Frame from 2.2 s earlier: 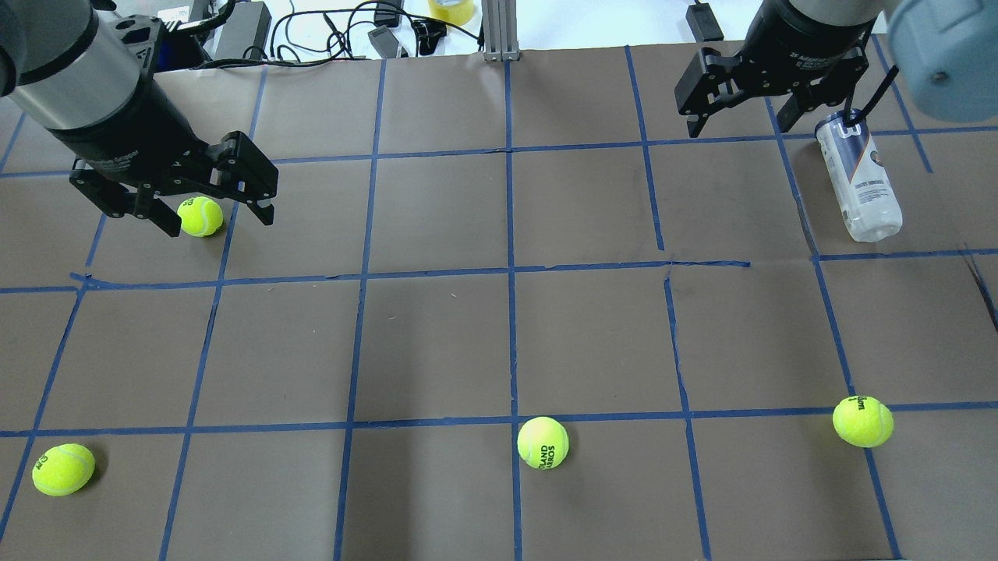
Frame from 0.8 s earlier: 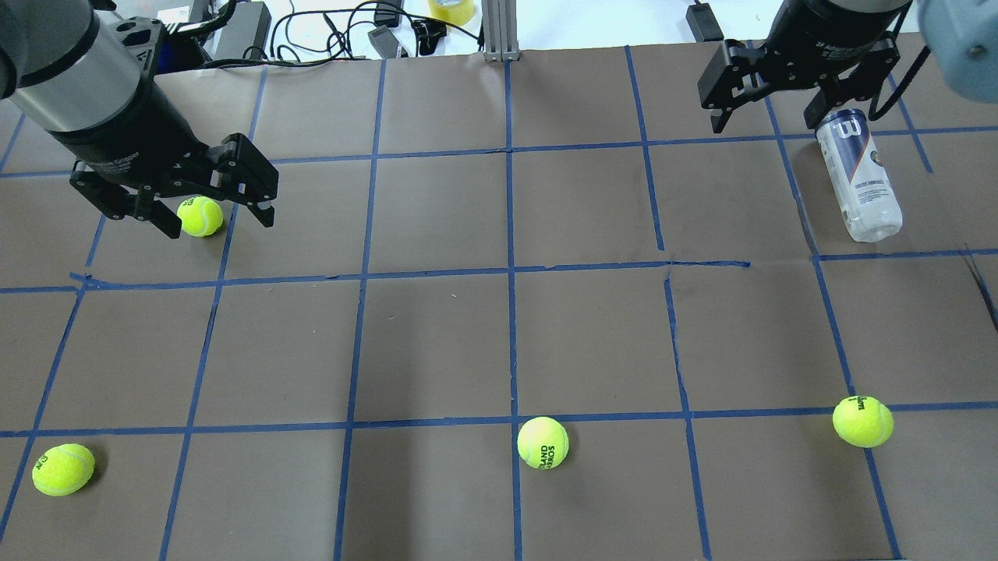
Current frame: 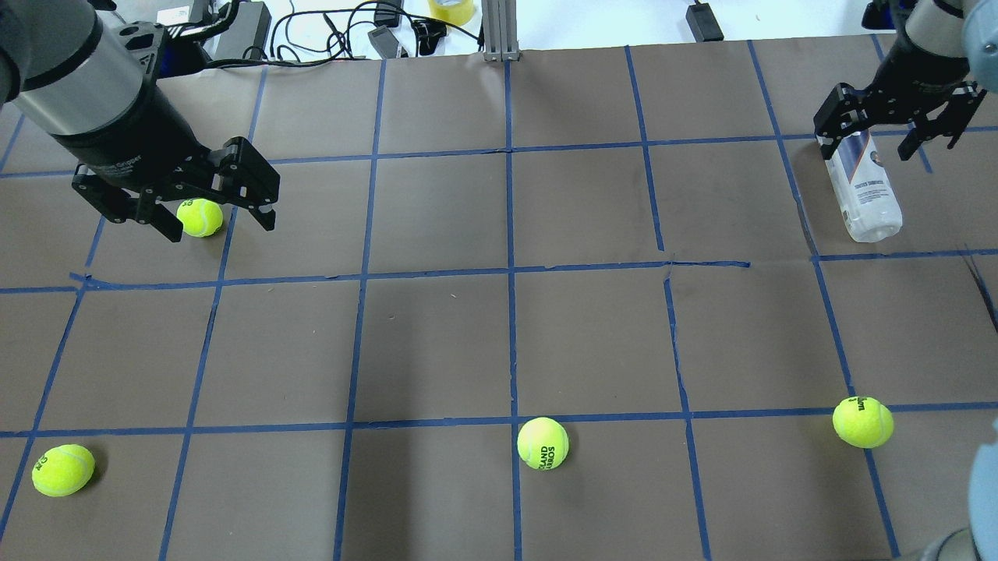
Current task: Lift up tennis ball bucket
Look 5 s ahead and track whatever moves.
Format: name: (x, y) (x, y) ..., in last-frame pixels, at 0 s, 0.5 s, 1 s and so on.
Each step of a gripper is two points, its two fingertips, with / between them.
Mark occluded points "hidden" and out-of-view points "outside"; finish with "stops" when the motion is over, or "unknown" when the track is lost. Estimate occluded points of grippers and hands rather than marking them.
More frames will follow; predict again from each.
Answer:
white and blue tennis ball can: (859, 176) (859, 176) (859, 176) (859, 176) (861, 175) (862, 172) (830, 150) (733, 136) (600, 149) (478, 166) (435, 187)
robot's left gripper: (185, 235)/(269, 224) (184, 234)/(268, 224) (184, 235)/(269, 224) (185, 238)/(269, 227) (187, 235)/(271, 224) (182, 236)/(266, 224) (166, 230)/(251, 217) (157, 232)/(243, 218) (97, 239)/(188, 229) (52, 238)/(139, 225) (48, 237)/(132, 221)
robot's right gripper: (826, 153)/(898, 154) (849, 169)/(913, 165) (841, 175)/(899, 169) (828, 189)/(881, 183) (828, 197)/(876, 192) (837, 194)/(871, 190) (812, 173)/(844, 167) (701, 158)/(732, 145) (569, 167)/(595, 147) (480, 189)/(497, 159) (439, 209)/(446, 173)

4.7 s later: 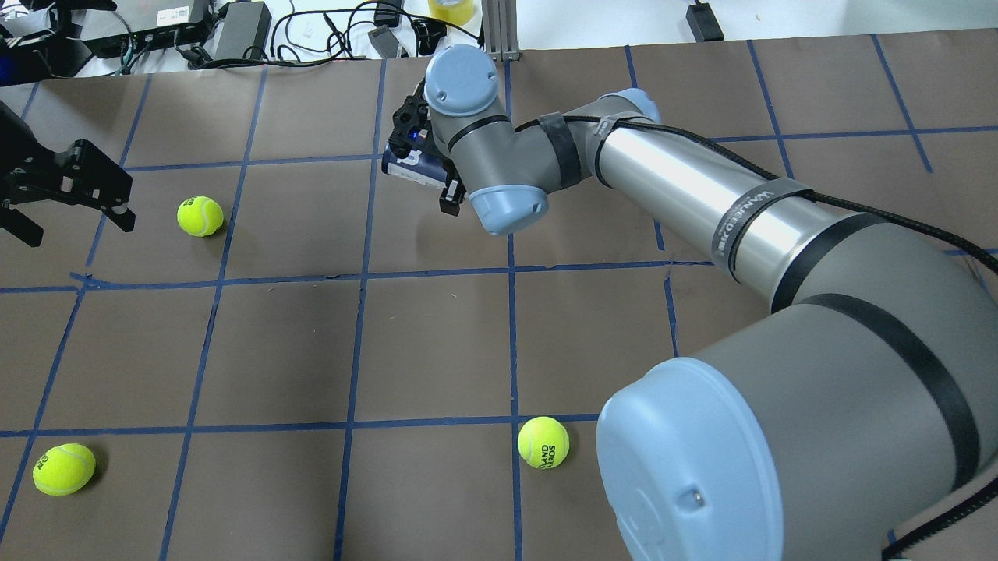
white and blue tennis ball can: (449, 176) (431, 192) (434, 200) stops
robot's left gripper: (44, 239)/(130, 225) (51, 239)/(135, 223) (63, 244)/(146, 226) (75, 243)/(155, 224) (75, 243)/(156, 224) (78, 241)/(158, 222) (118, 205)/(188, 188) (205, 174)/(255, 155) (280, 166)/(321, 149) (324, 171)/(360, 155) (351, 184)/(383, 168)
robot's right gripper: (458, 199)/(470, 166) (438, 213)/(443, 176) (442, 223)/(445, 184) (446, 227)/(449, 185) (447, 227)/(451, 177) (469, 172)/(480, 115) (541, 92)/(577, 28) (600, 101)/(661, 44) (652, 139)/(731, 100) (651, 106)/(739, 85) (672, 102)/(760, 90)

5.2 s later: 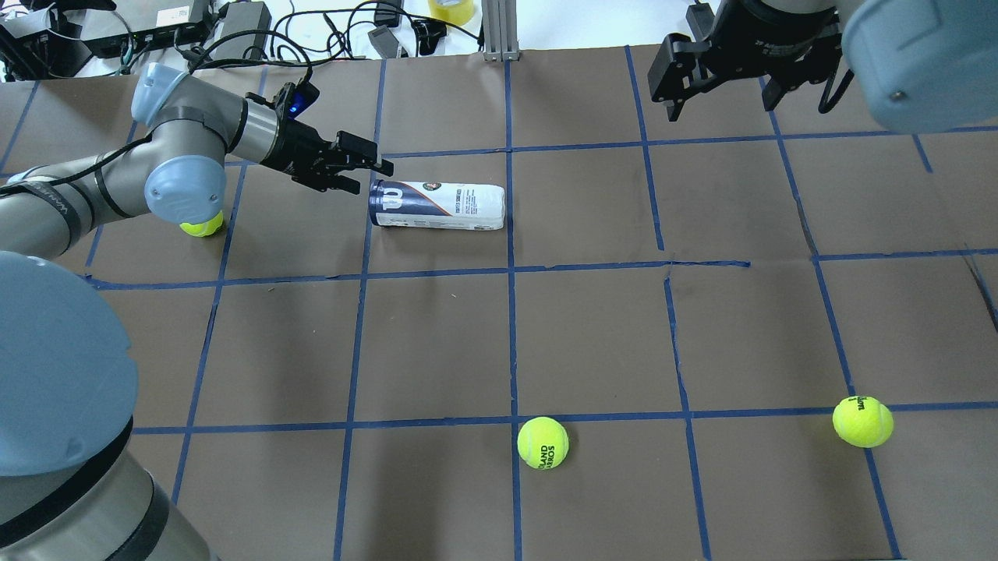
white and blue tennis ball can: (438, 204) (438, 204) (438, 204) (431, 198) (412, 175) (394, 154) (394, 143) (411, 146) (412, 159) (405, 169) (405, 171)
robot's left gripper: (362, 189)/(393, 172) (380, 199)/(410, 182) (390, 204)/(414, 190) (401, 190)/(403, 188) (396, 151)/(399, 149) (393, 122)/(393, 122) (400, 115)/(400, 115) (424, 121)/(424, 121) (430, 137)/(430, 137) (421, 143)/(447, 141) (402, 130)/(462, 122)
robot's right gripper: (674, 117)/(762, 109) (672, 144)/(758, 138) (671, 146)/(758, 140) (670, 150)/(756, 144) stops

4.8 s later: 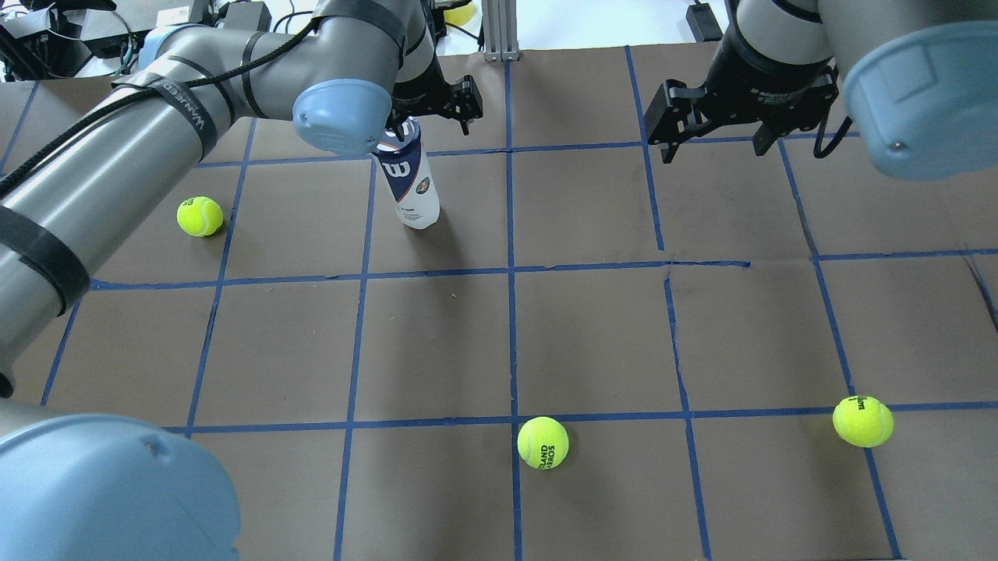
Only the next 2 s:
robot's left gripper: (407, 137)/(459, 131) (390, 120)/(453, 111) (301, 120)/(375, 114) (238, 153)/(316, 149) (199, 173)/(278, 169)

